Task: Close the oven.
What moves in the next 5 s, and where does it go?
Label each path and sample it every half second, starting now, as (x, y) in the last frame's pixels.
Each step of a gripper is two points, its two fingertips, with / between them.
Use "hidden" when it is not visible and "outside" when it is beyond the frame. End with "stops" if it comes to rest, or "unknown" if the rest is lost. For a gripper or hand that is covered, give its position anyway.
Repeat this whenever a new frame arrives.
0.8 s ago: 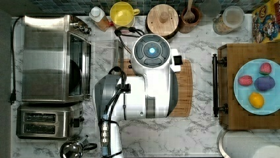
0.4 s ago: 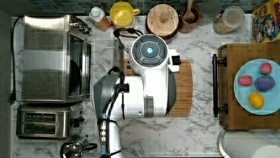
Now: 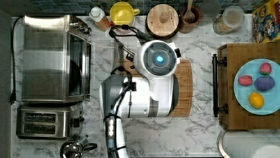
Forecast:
glass toaster oven door: (105, 71) (105, 71) (105, 71) (105, 71) (105, 71) (105, 71) (105, 71) (105, 71) (104, 70) (100, 69) (93, 69)
gripper: (144, 65)/(140, 63) (146, 72)/(142, 71) (152, 79)/(149, 78) (147, 72)/(145, 72) (135, 77)/(132, 76) (129, 77)/(126, 77) (124, 73)/(122, 73) (124, 75)/(121, 74) (121, 74)/(118, 74) (113, 72)/(110, 72) (100, 72)/(96, 72)

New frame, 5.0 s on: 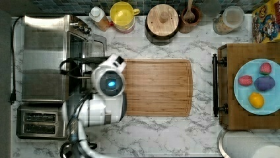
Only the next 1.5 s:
glass toaster oven door: (93, 69) (82, 68) (78, 68) (77, 68)
gripper: (100, 72)/(96, 72) (82, 78)/(78, 78) (62, 81)/(58, 82) (69, 78)/(65, 78)

